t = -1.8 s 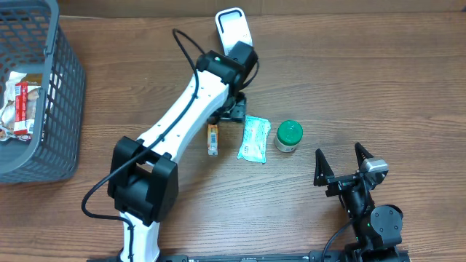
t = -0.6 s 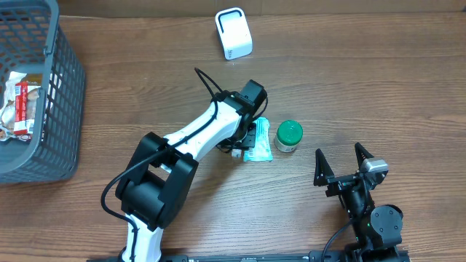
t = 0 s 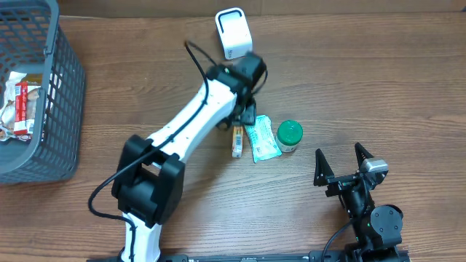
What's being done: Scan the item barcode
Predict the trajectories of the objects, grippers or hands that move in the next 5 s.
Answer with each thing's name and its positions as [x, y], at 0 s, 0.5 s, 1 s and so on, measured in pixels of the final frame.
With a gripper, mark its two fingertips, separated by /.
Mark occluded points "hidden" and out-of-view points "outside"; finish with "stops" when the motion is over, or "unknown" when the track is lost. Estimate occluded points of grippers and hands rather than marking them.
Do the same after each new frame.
snack bag with red label: [19, 107] [19, 107] [19, 107] [19, 107] [19, 107] [19, 107] [19, 108] [19, 109] [17, 91] [15, 69] [112, 109]
robot's left gripper: [223, 120]/[246, 120] [128, 32]/[161, 26] outside/[30, 28] outside/[13, 86] [7, 115]/[44, 105] [5, 117]/[43, 108] [19, 121]/[54, 114] [35, 119]/[40, 118] outside [14, 71]/[15, 70] [145, 120]/[146, 119]

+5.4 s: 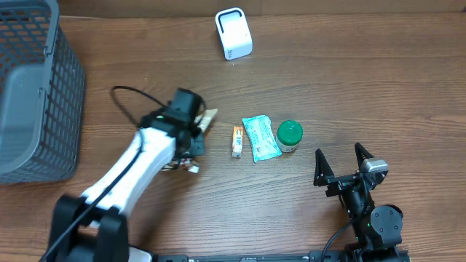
snack bag with red label: [189, 141] [192, 145] [195, 148] stops
robot's left gripper: [187, 149]/[189, 149] [195, 160]/[212, 159] [192, 145]/[212, 144] [154, 129]/[190, 120] [137, 129]/[172, 117] stops
robot's right gripper: [318, 153]/[355, 146] [318, 153]/[355, 146] [318, 153]/[355, 146] [318, 153]/[355, 146] [318, 153]/[355, 146] [318, 153]/[355, 146] [318, 153]/[355, 146] [318, 153]/[355, 146] [317, 153]/[354, 146] [310, 161]/[343, 151] [323, 144]/[362, 141]

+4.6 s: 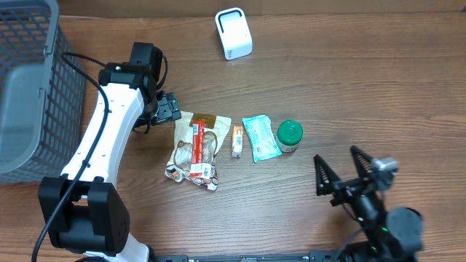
small orange box: [237, 142] [237, 142] [237, 142] [237, 142] [237, 142] hidden [237, 142] [237, 142] [236, 142] [232, 143] [228, 144]
robot's right gripper: [315, 161]/[350, 150] [317, 133]/[356, 132] [289, 133]/[289, 133] [253, 139]/[254, 139] [245, 141]/[246, 141] [238, 143]/[240, 143] [237, 135]/[240, 135] [247, 139]/[250, 139] [244, 143]/[247, 143] [237, 141]/[240, 141] [230, 142]/[240, 141]

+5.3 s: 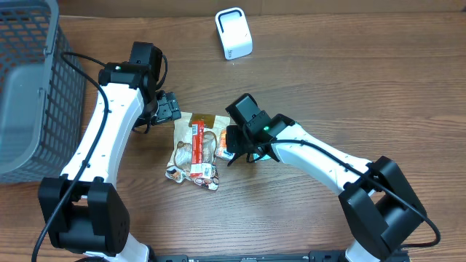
small orange box: [228, 145] [228, 146] [228, 146] [229, 147] [229, 147] [230, 141] [235, 123] [266, 56] hidden [237, 10] [234, 18]
robot's right gripper: [229, 141]/[239, 141] [232, 144]/[241, 145] [234, 145]/[241, 146] [236, 147]/[239, 147] [236, 147]/[237, 148] [239, 143]/[239, 143] [245, 124]/[245, 124] [284, 56]/[284, 56] [264, 19]/[264, 19] [247, 7]/[247, 7] [241, 15]/[241, 15]

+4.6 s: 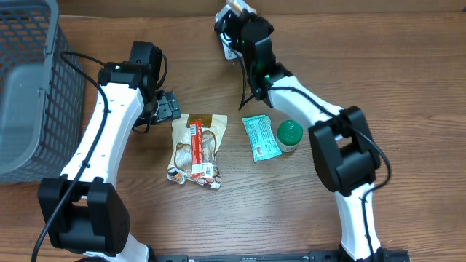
small orange box: [237, 10] [233, 19] [229, 29] [237, 10] [319, 54] [356, 135] [362, 140] stops
robot's right gripper: [246, 12]/[246, 12] [240, 16]/[240, 16] [238, 28]/[238, 28] [248, 12]/[248, 12] [332, 65]/[332, 65] [362, 130]/[364, 131] [351, 115]/[375, 121] [299, 101]/[325, 107] [249, 105]/[259, 104] [242, 120]/[263, 116] [244, 131]/[271, 125]

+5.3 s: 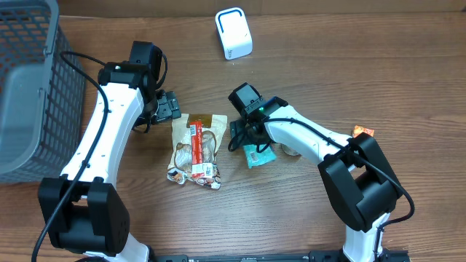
teal packet: [256, 144] [252, 145] [251, 145] [248, 147] stops
robot's right gripper: [237, 139]/[263, 135] [234, 144]/[266, 143] [260, 131]/[273, 132] [249, 149]/[259, 150] [248, 157]/[262, 159] [255, 136]/[272, 137] [255, 136]/[271, 137] [256, 137]/[272, 138] [251, 137]/[268, 135] [252, 141]/[267, 138] [253, 142]/[266, 139]

